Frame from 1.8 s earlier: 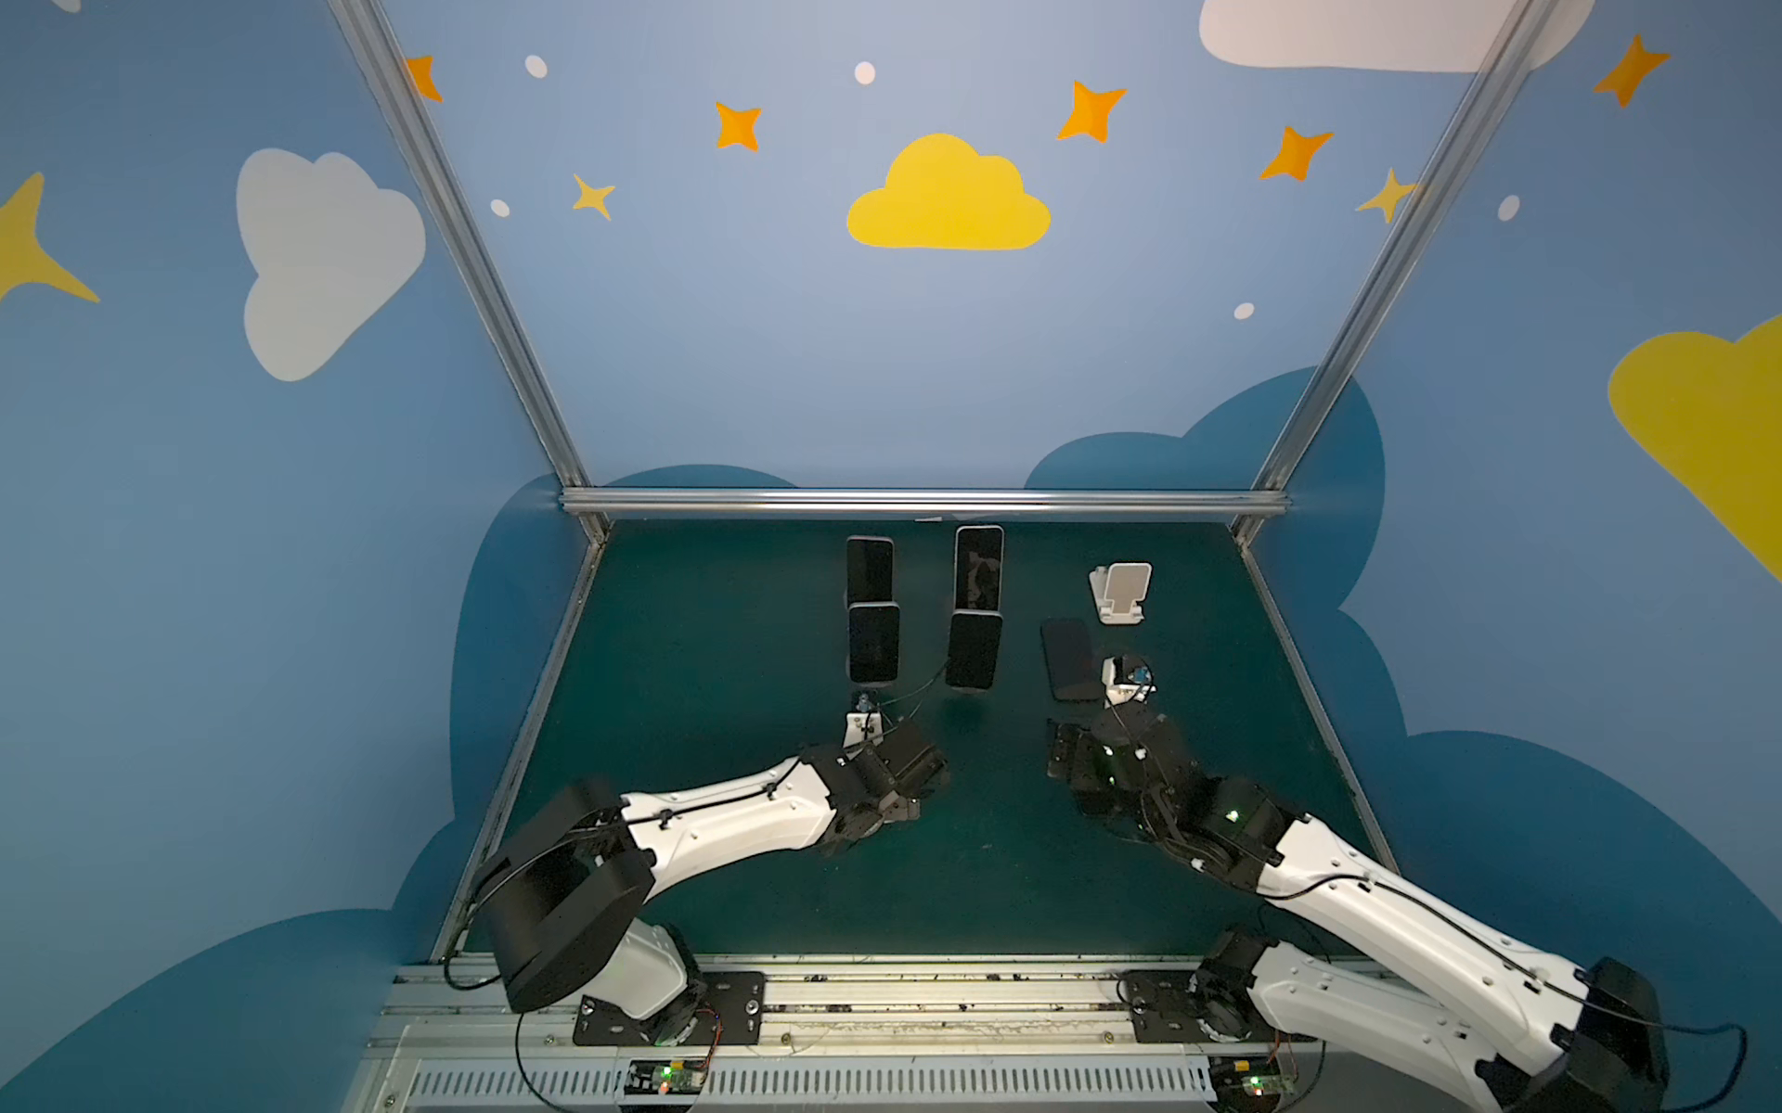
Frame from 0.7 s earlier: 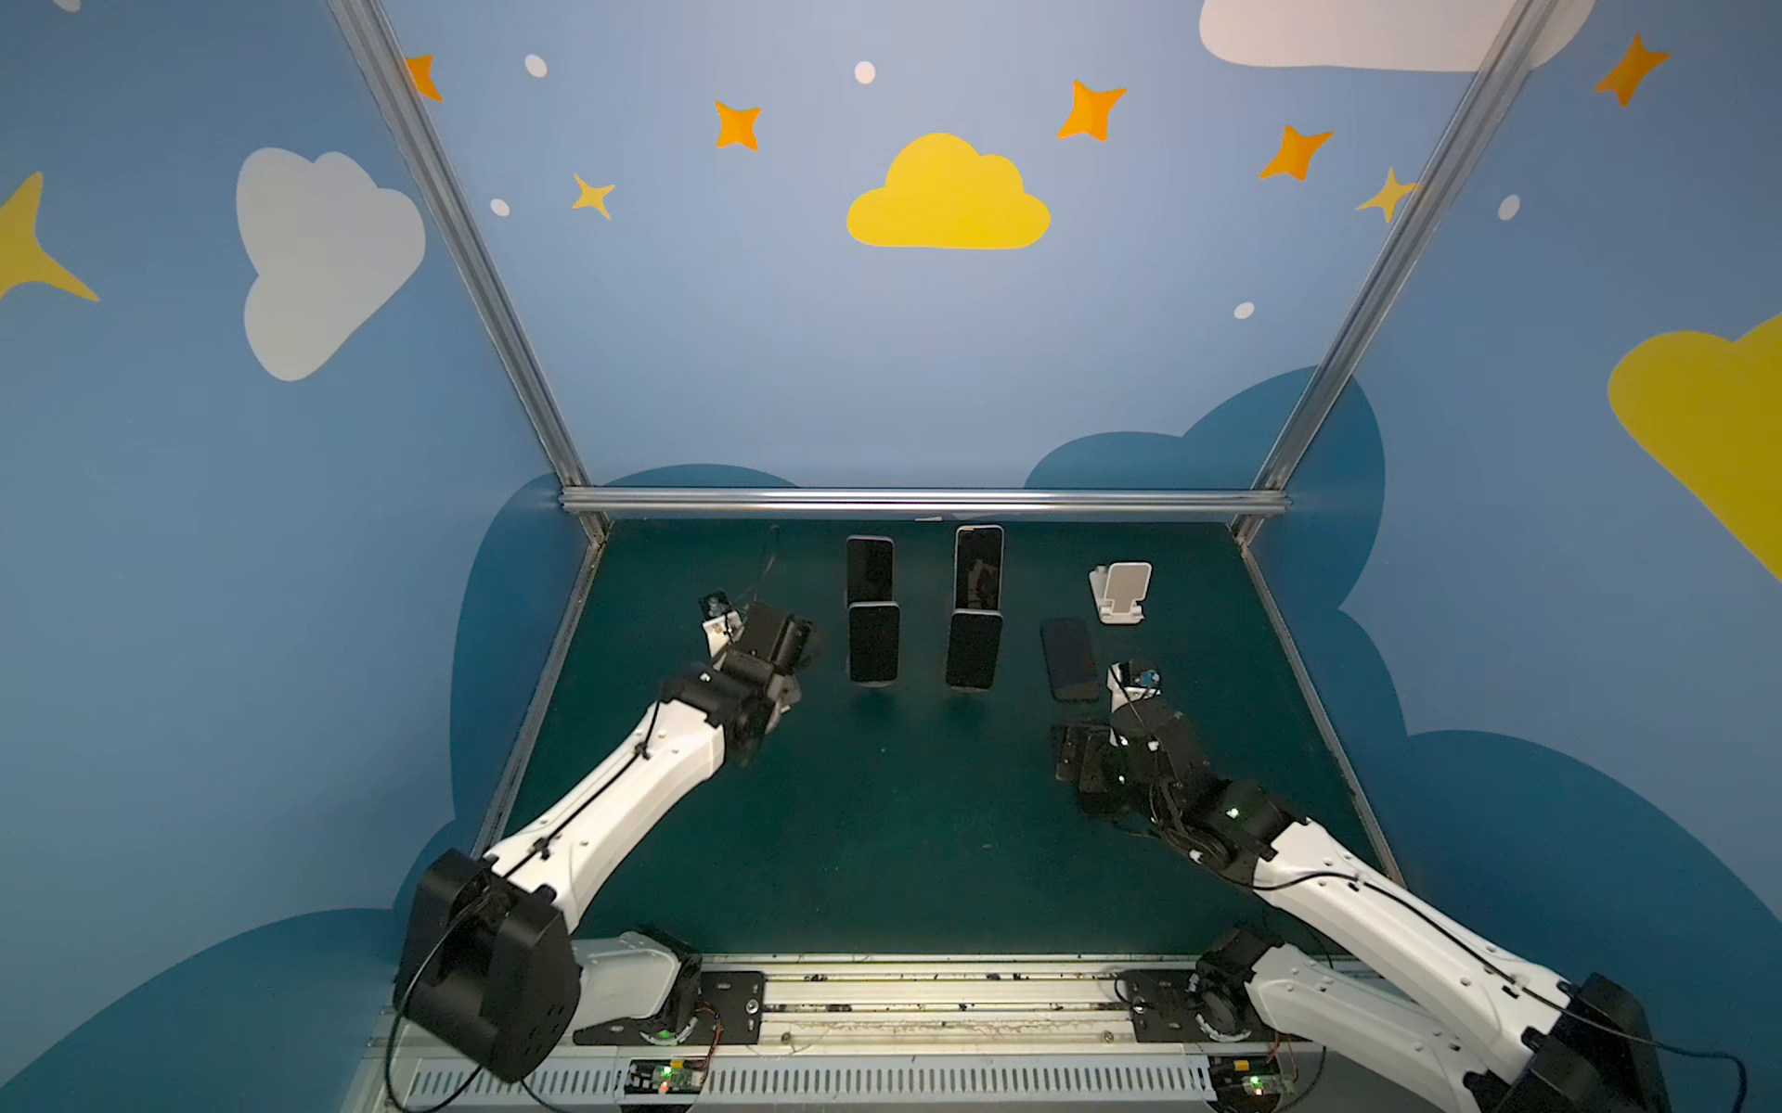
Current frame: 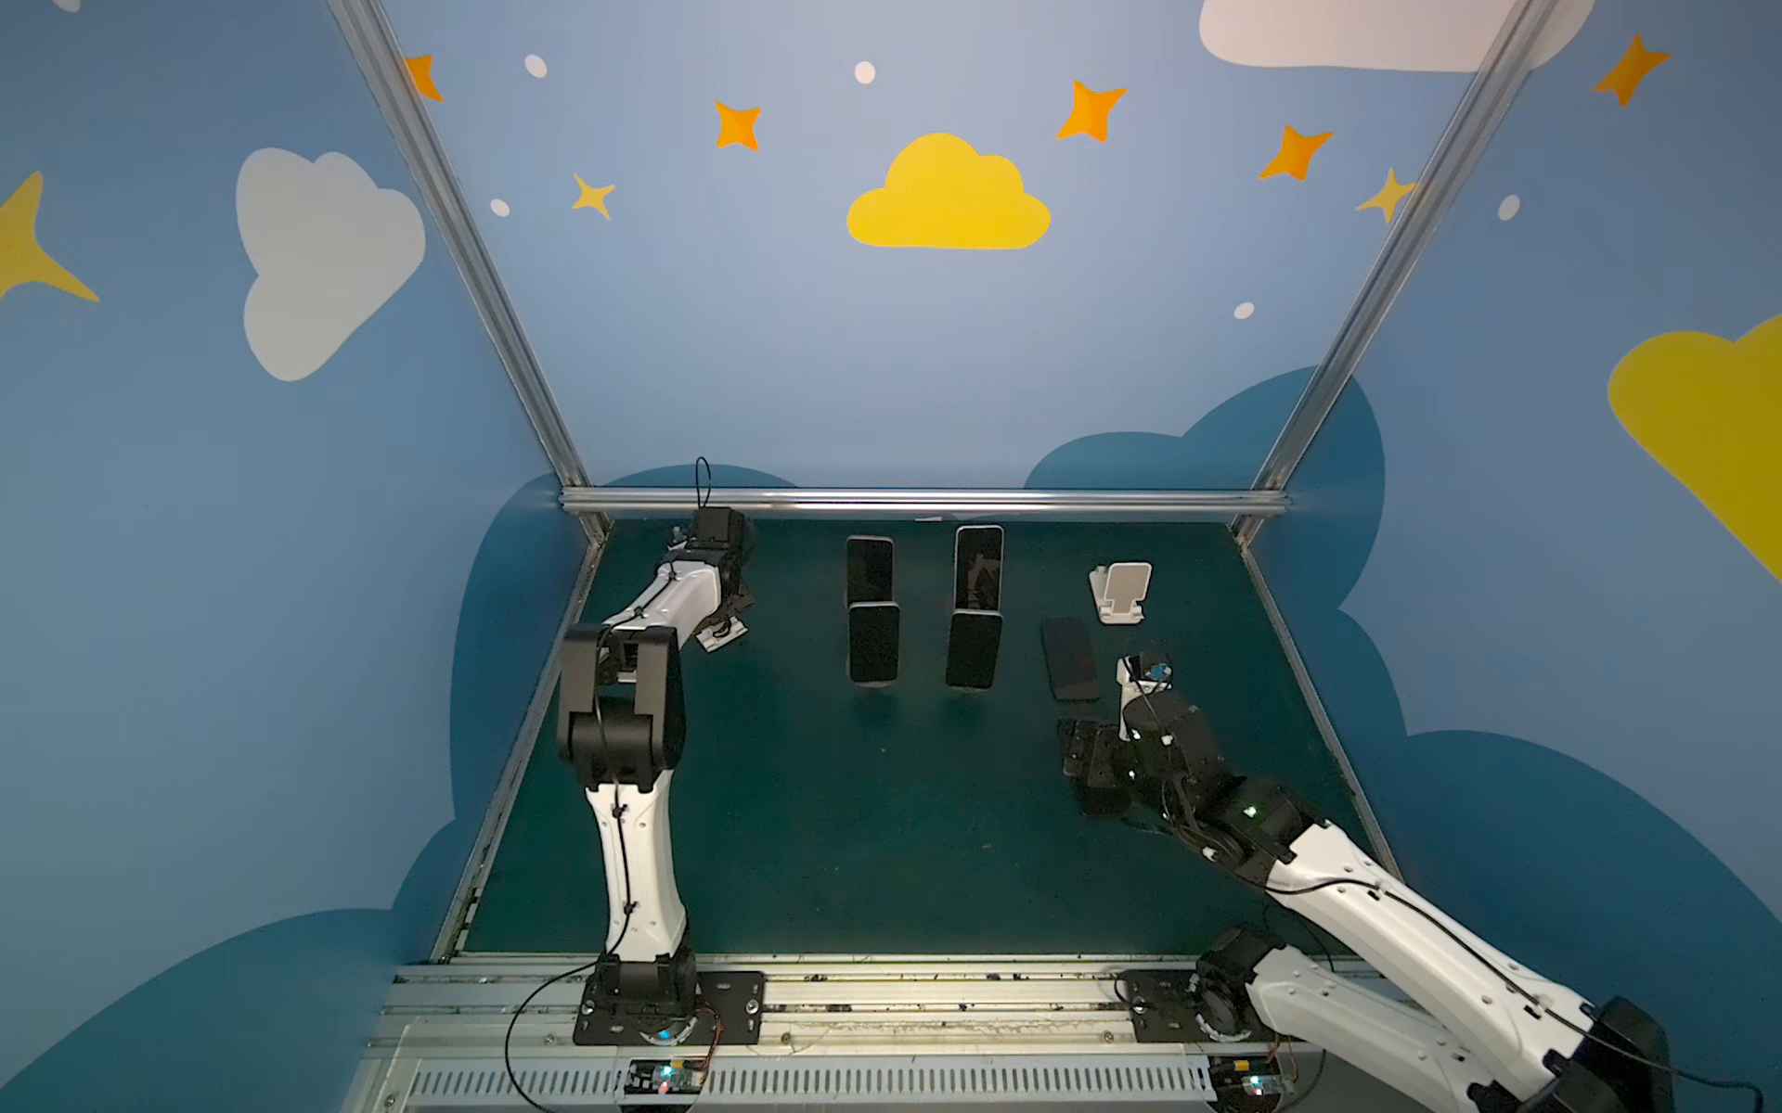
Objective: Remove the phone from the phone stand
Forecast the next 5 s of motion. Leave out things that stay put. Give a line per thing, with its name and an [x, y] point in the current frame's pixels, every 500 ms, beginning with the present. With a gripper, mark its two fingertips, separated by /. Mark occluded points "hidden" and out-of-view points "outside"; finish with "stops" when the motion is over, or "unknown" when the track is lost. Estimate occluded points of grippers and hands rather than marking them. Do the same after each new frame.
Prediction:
left gripper: [699, 604]/[738, 609] [688, 593]/[752, 598] [771, 522]/[799, 564] [806, 560]/[828, 604] [810, 563]/[831, 604] [814, 562]/[835, 603] [819, 559]/[840, 601] [823, 559]/[843, 601] [827, 559]/[847, 600] stops
right gripper: [1064, 774]/[1061, 723] [1061, 746]/[1064, 693] [1050, 735]/[1051, 685] [1006, 698]/[1016, 660] [965, 661]/[1003, 646] [938, 638]/[995, 638] stops

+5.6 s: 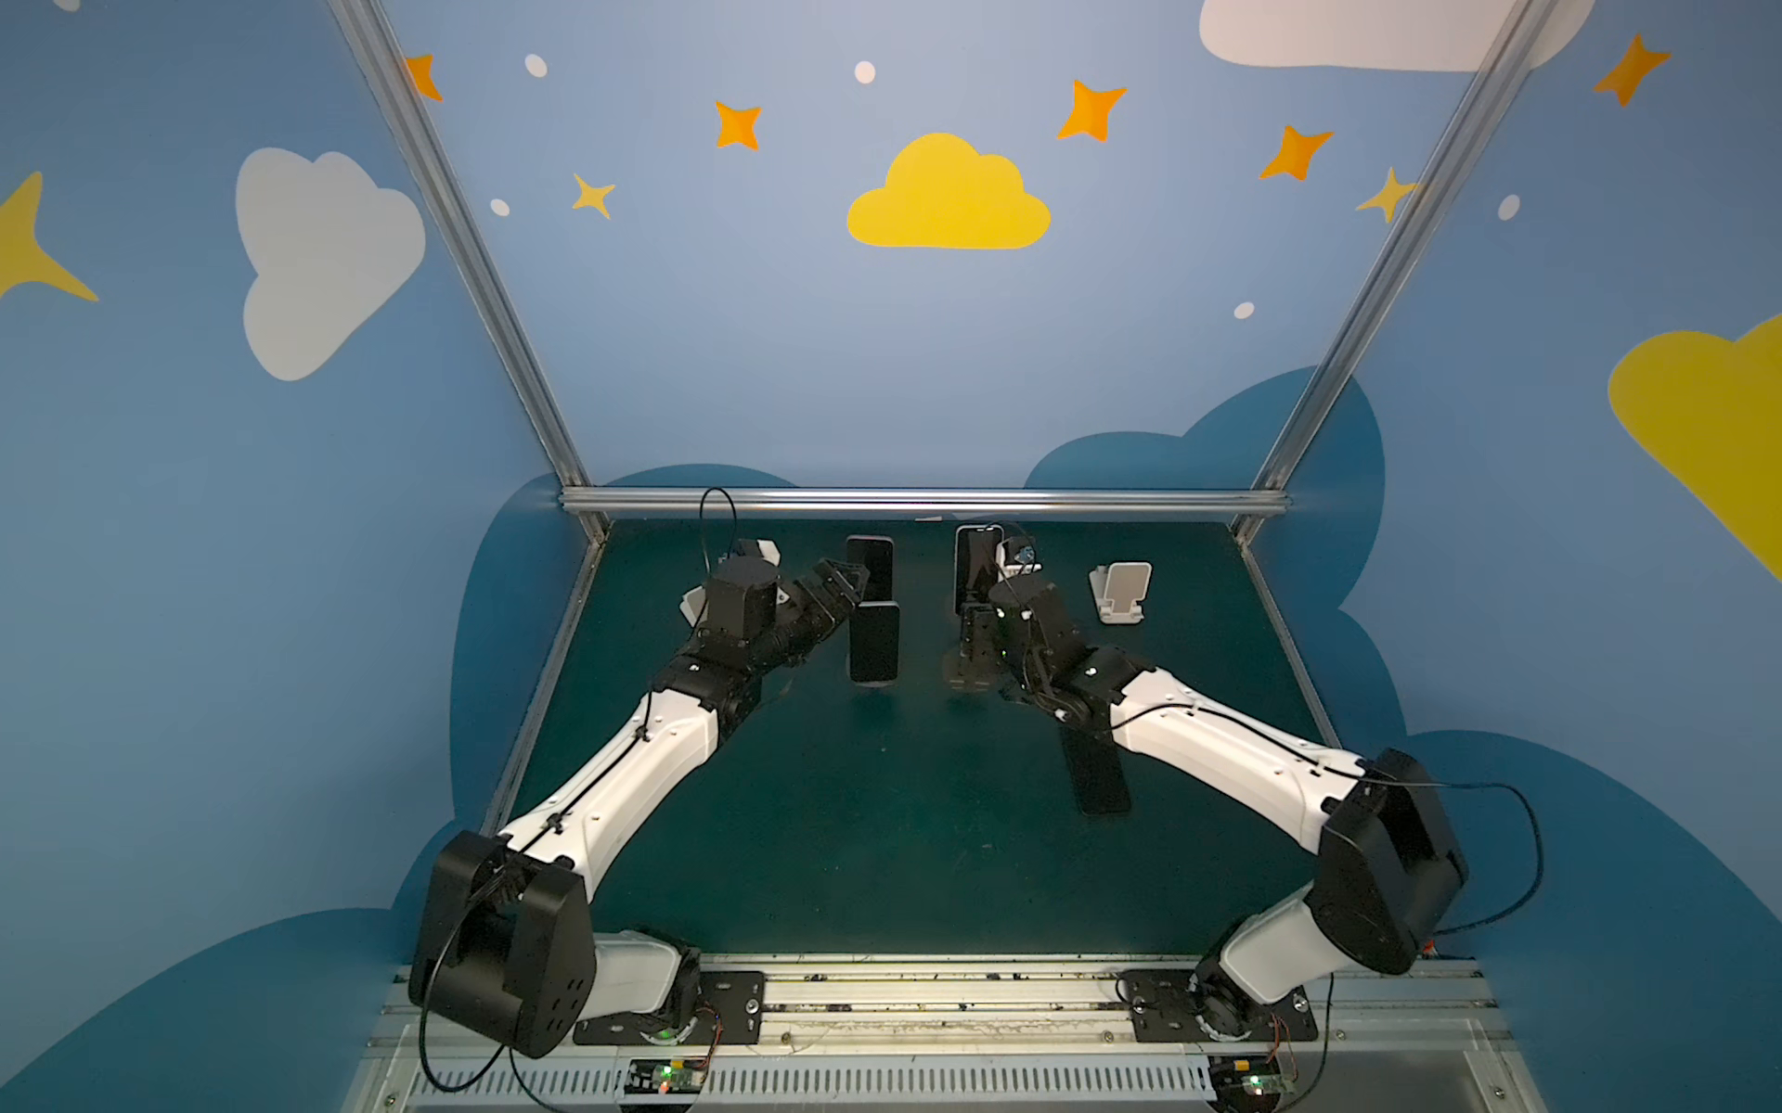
black smartphone: [991, 637] [1042, 685] [1076, 747] [1069, 786] [1047, 800] [1034, 791] [1029, 786] stops
left gripper: [849, 559]/[863, 595] [920, 601]/[924, 645] [983, 643]/[983, 692] stops
right gripper: [963, 637]/[1019, 637] [1014, 684]/[1070, 684] [1049, 740]/[1105, 740] [1044, 770]/[1100, 770] [1022, 780]/[1078, 780] [1008, 767]/[1064, 767] [1000, 756]/[1057, 756] [994, 751]/[1054, 751] stops

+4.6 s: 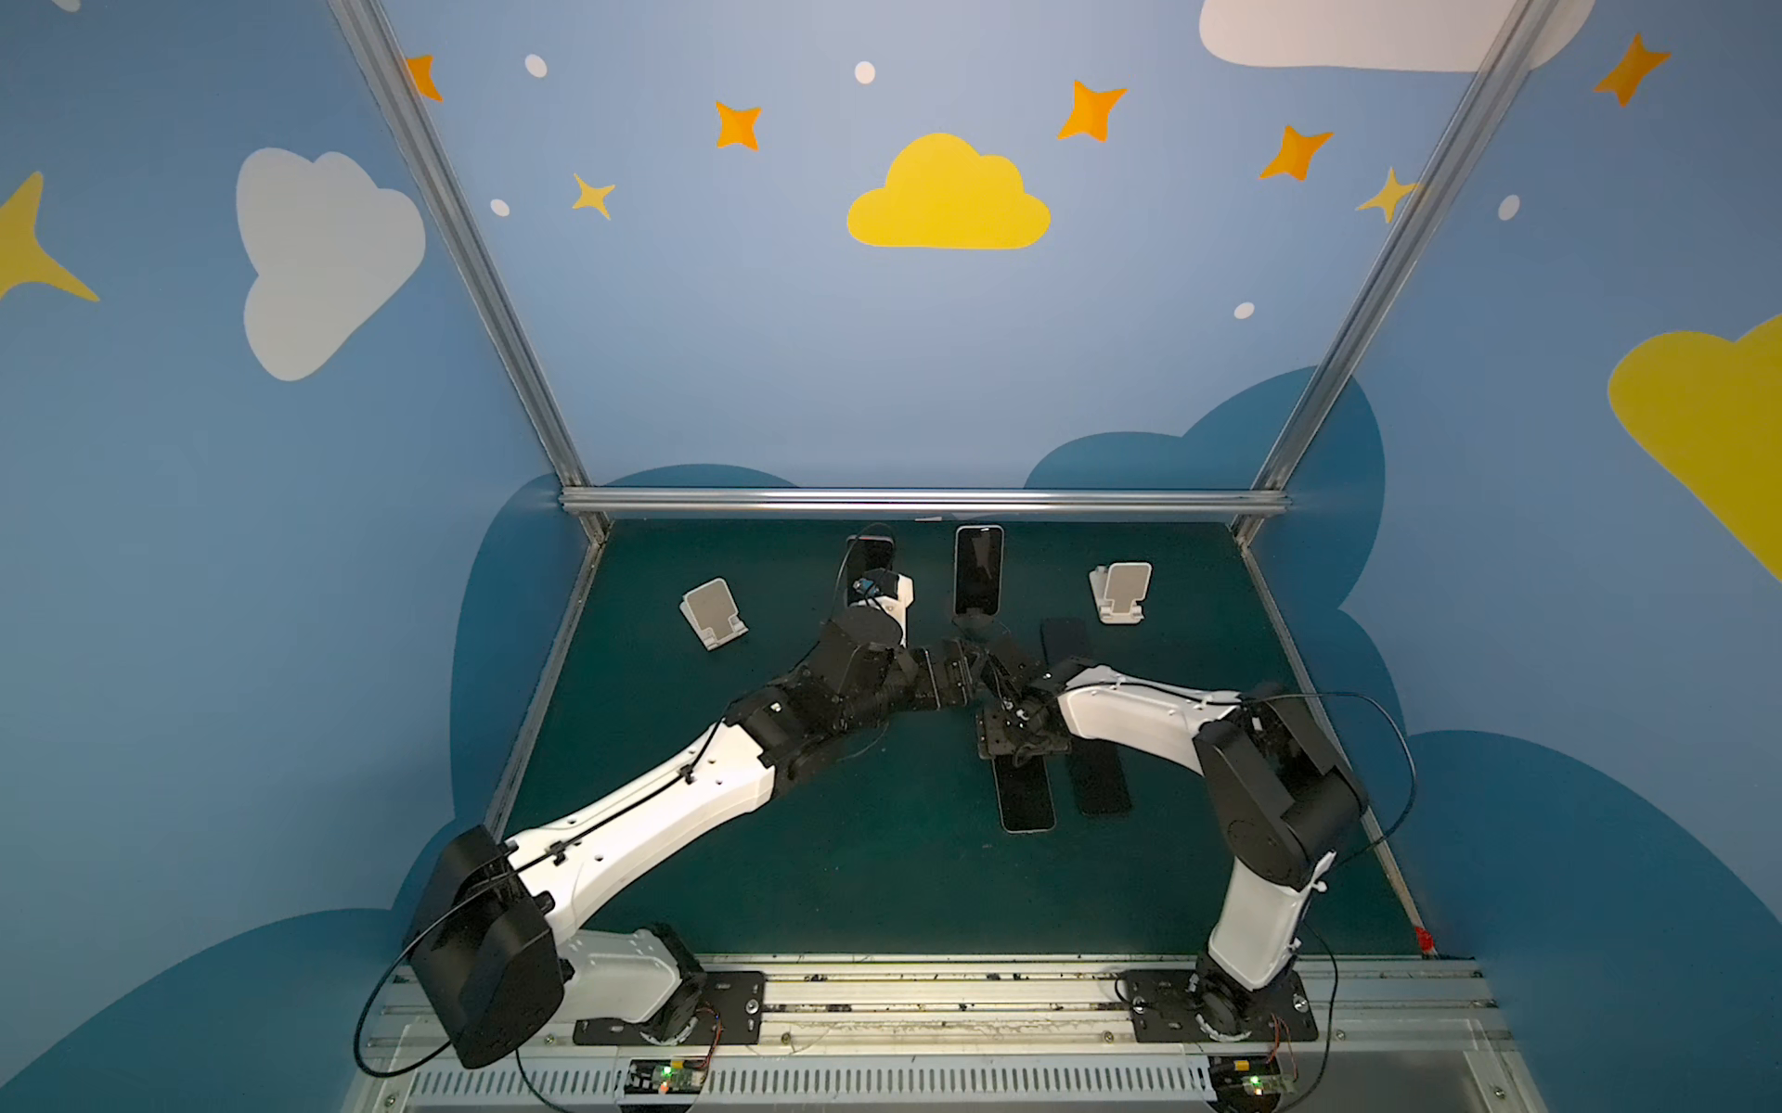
left gripper: [983, 648]/[977, 696] [983, 648]/[977, 696] [980, 648]/[975, 696] [983, 640]/[983, 687] [975, 647]/[997, 687] [968, 655]/[1011, 687] [965, 660]/[1015, 685] [968, 662]/[1006, 681] [967, 669]/[999, 686] [972, 678]/[1001, 694] [981, 686]/[1009, 700]
right gripper: [986, 748]/[1055, 748] [983, 748]/[1058, 748] [983, 735]/[1058, 735] [1013, 701]/[1019, 654] [1051, 723]/[1057, 674] [1088, 744]/[1094, 695] [1111, 757]/[1117, 707] stops

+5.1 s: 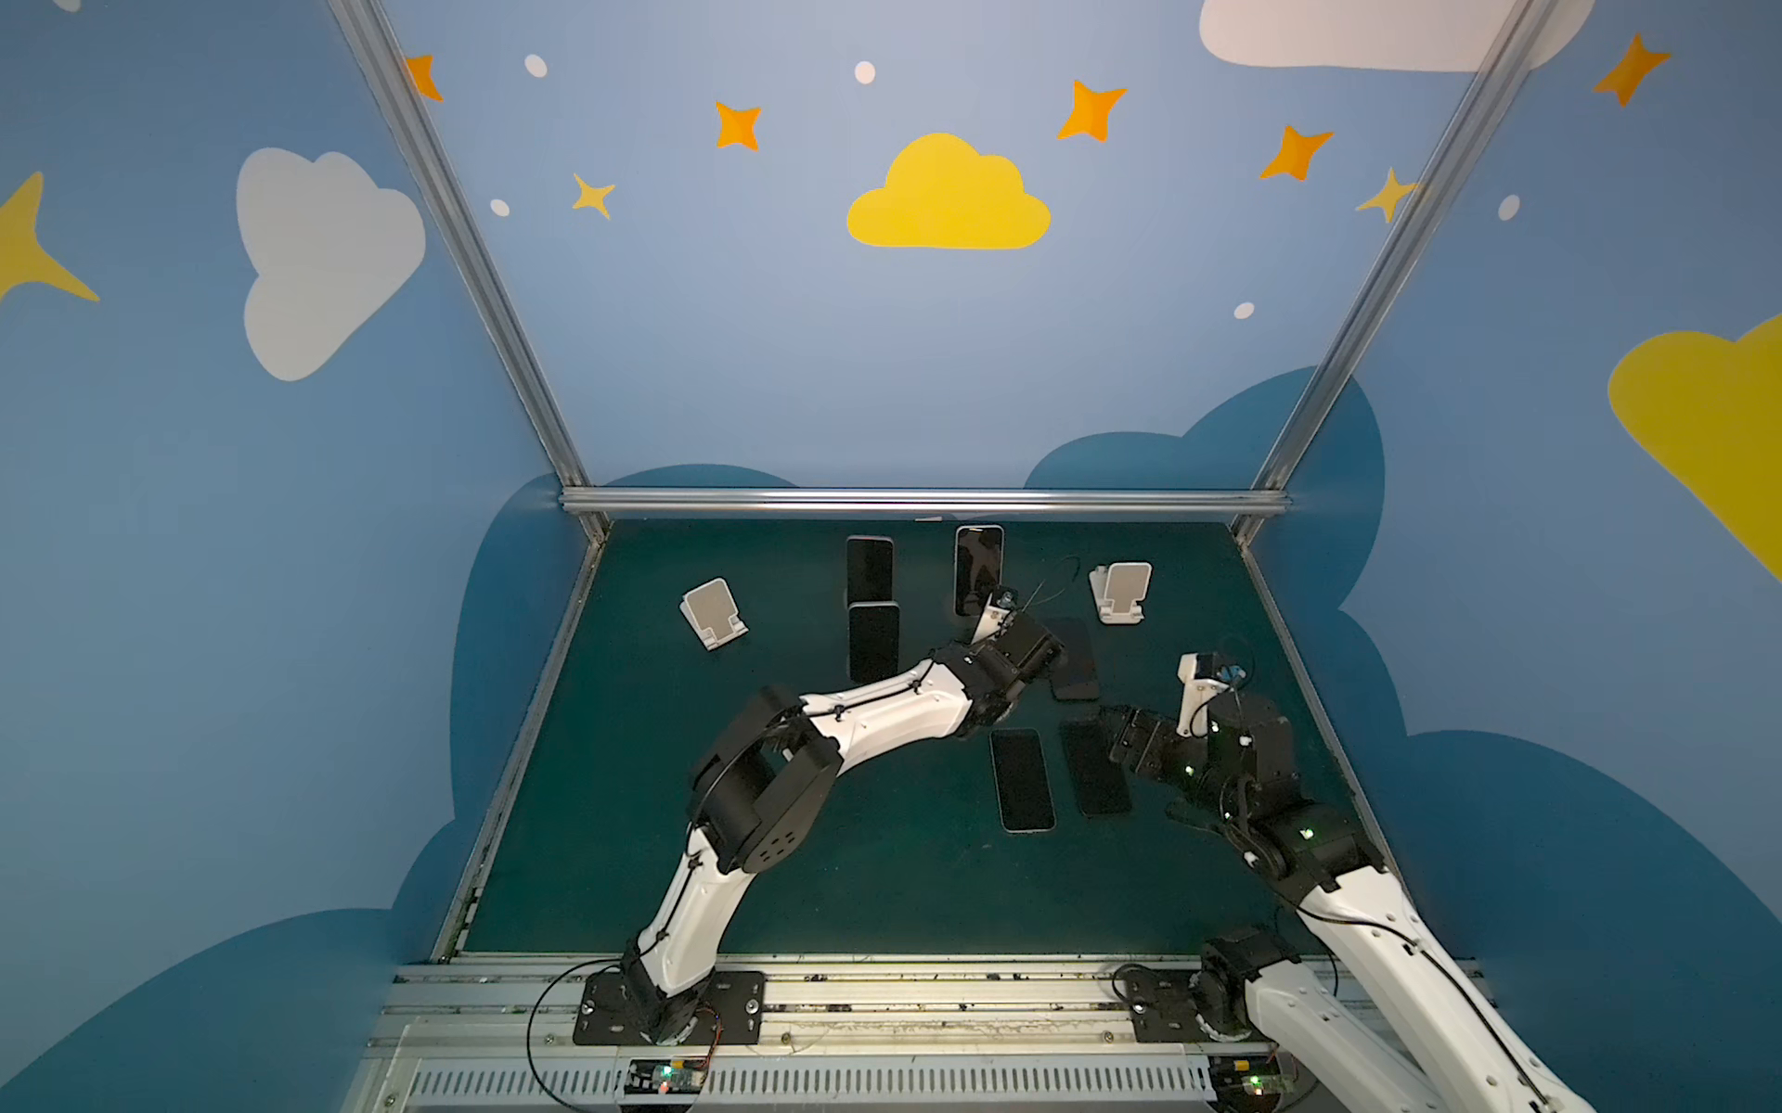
left gripper: [983, 687]/[1011, 701] [964, 685]/[992, 697] [835, 640]/[866, 651] [769, 590]/[799, 598] [785, 584]/[819, 590] [780, 597]/[817, 604] [772, 572]/[822, 579] [769, 542]/[824, 553] [777, 553]/[816, 580] [785, 565]/[807, 607] [760, 562]/[783, 603]
right gripper: [1111, 760]/[1117, 710] [1111, 760]/[1117, 710] [1108, 757]/[1114, 707] [1100, 748]/[1108, 701] [1097, 748]/[1105, 701] [1096, 745]/[1104, 698] [1102, 738]/[1112, 690] [1093, 727]/[1102, 678] [1041, 707]/[1045, 660] [989, 687]/[989, 643] [936, 669]/[958, 641]

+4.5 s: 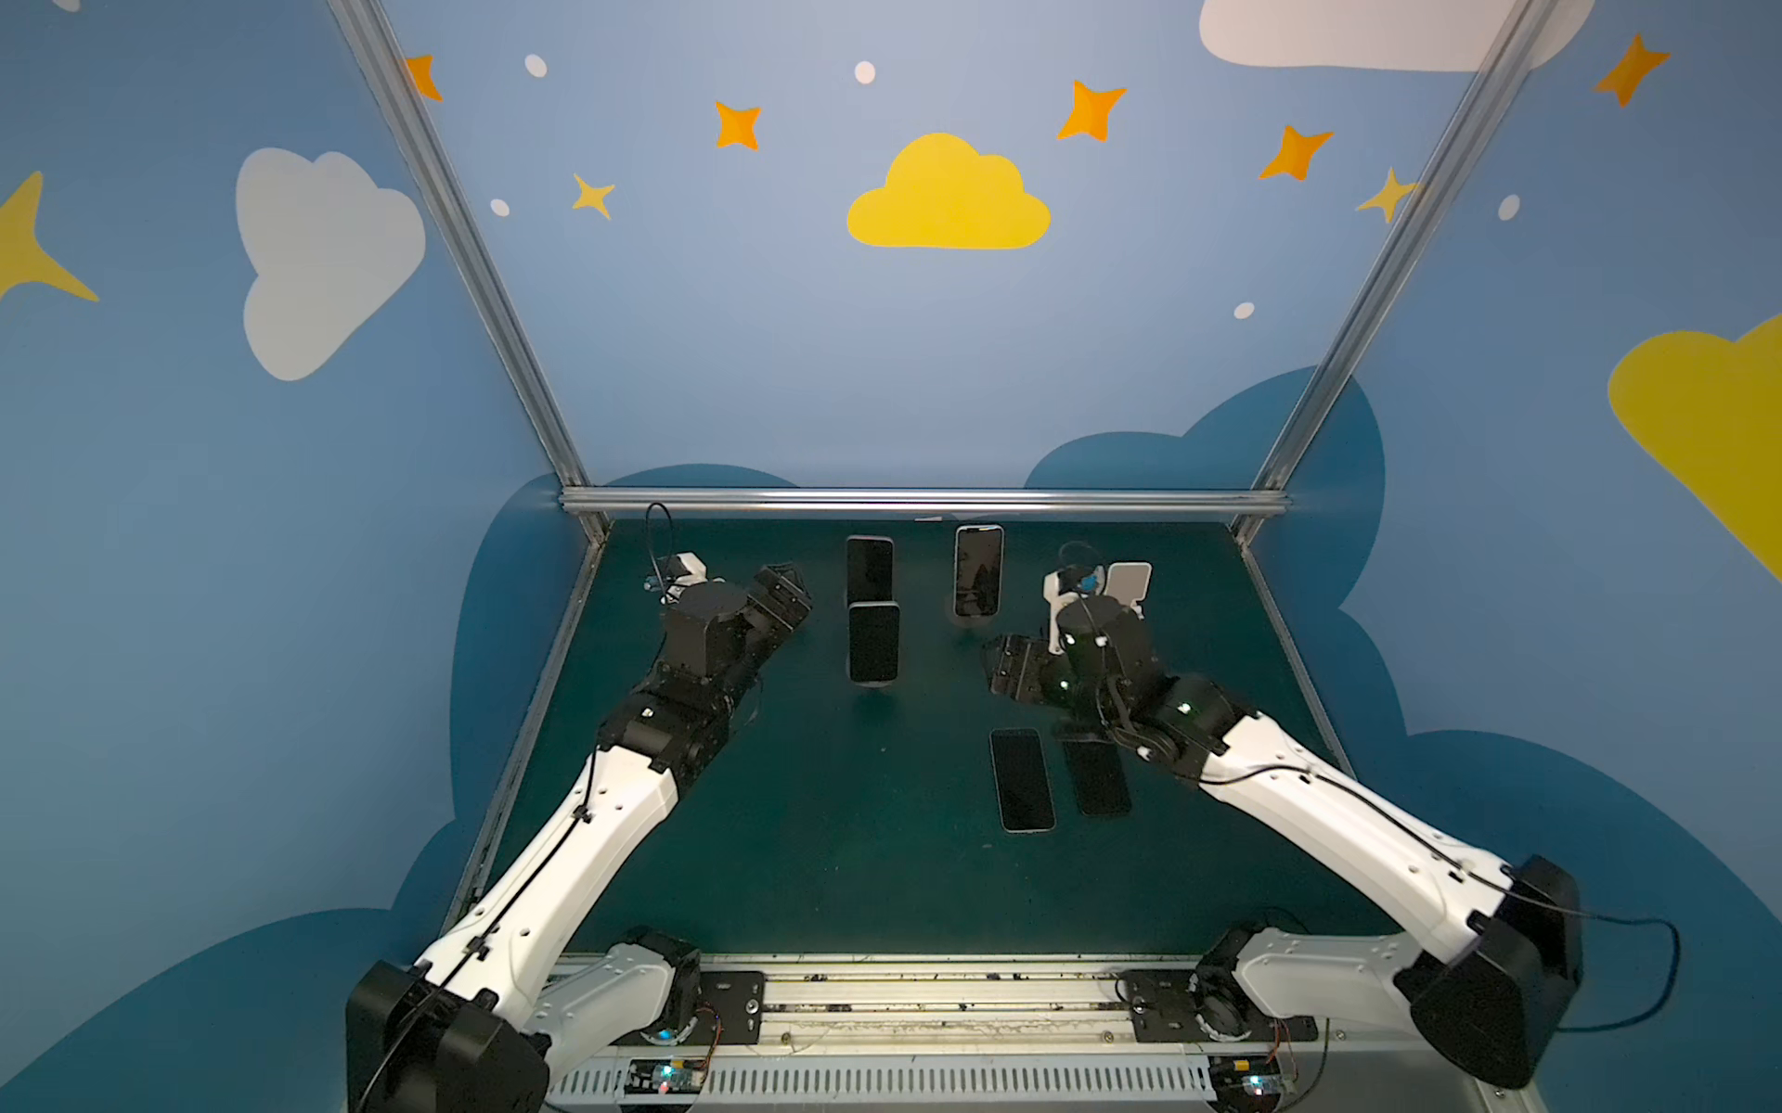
black smartphone: [874, 643] [874, 643] [874, 643] [874, 643] [874, 643] [874, 643] [879, 638] [885, 632] [953, 630] [1009, 652] [1000, 707]
left gripper: [785, 565]/[807, 607] [760, 562]/[783, 603] [736, 559]/[758, 599] [714, 556]/[736, 595] [704, 556]/[728, 595] [695, 552]/[720, 591] [700, 545]/[725, 582] [707, 537]/[732, 573] [727, 535]/[748, 573] [764, 545]/[786, 584] [776, 551]/[799, 592]
right gripper: [988, 687]/[988, 643] [936, 669]/[958, 641] [883, 652]/[927, 639] [841, 637]/[902, 637] [838, 637]/[902, 637] [842, 639]/[902, 639] [850, 636]/[907, 636] [858, 632]/[913, 632] [923, 630]/[981, 630] [981, 650]/[1037, 650] [975, 700]/[1030, 700]

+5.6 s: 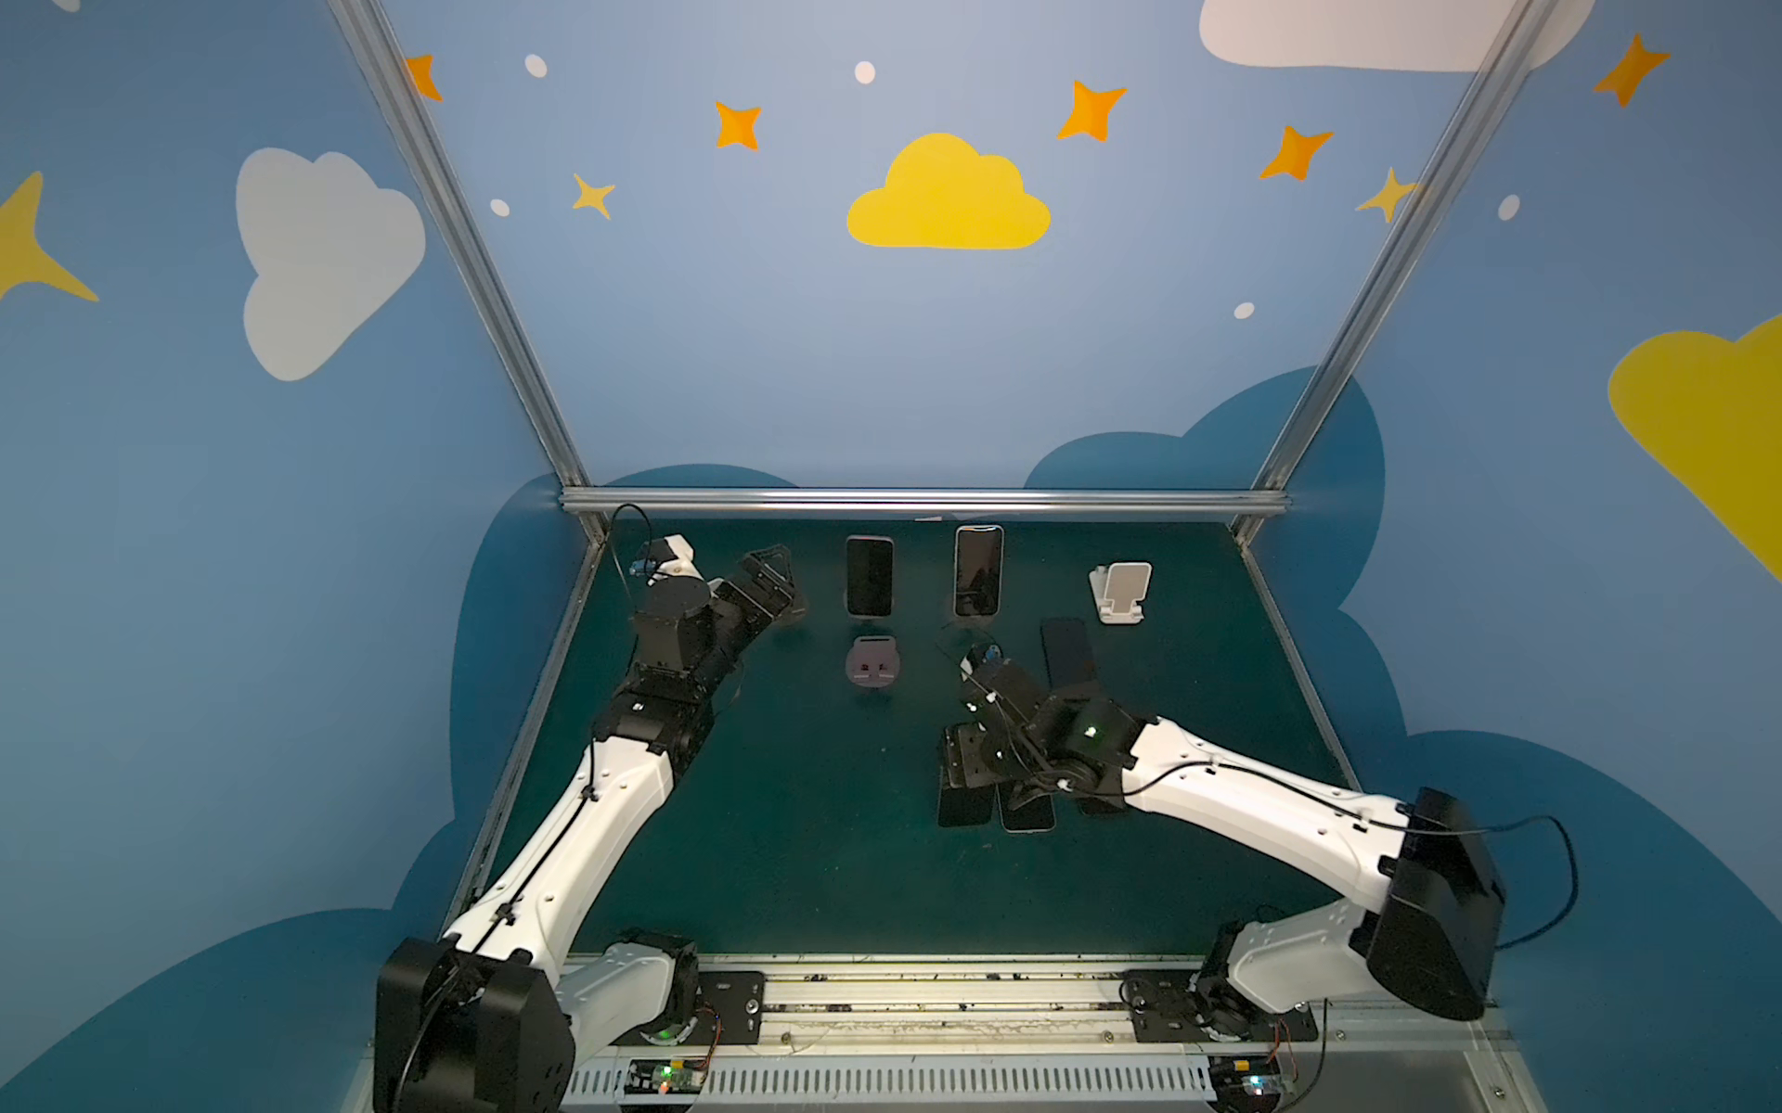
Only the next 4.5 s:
left gripper: [777, 551]/[799, 593] [777, 551]/[799, 593] [777, 551]/[799, 593] [777, 551]/[799, 593] [777, 551]/[799, 593] [777, 551]/[799, 593] [784, 557]/[809, 596] [837, 606]/[888, 624] [864, 643]/[920, 660] [866, 656]/[909, 670]
right gripper: [944, 760]/[1000, 760] [922, 768]/[983, 768] [922, 765]/[983, 765] [922, 744]/[983, 744] [922, 749]/[985, 749] [922, 751]/[992, 751] [931, 738]/[998, 732] [1003, 722]/[1007, 672] [1055, 757]/[1055, 704] [1068, 770]/[1068, 720]

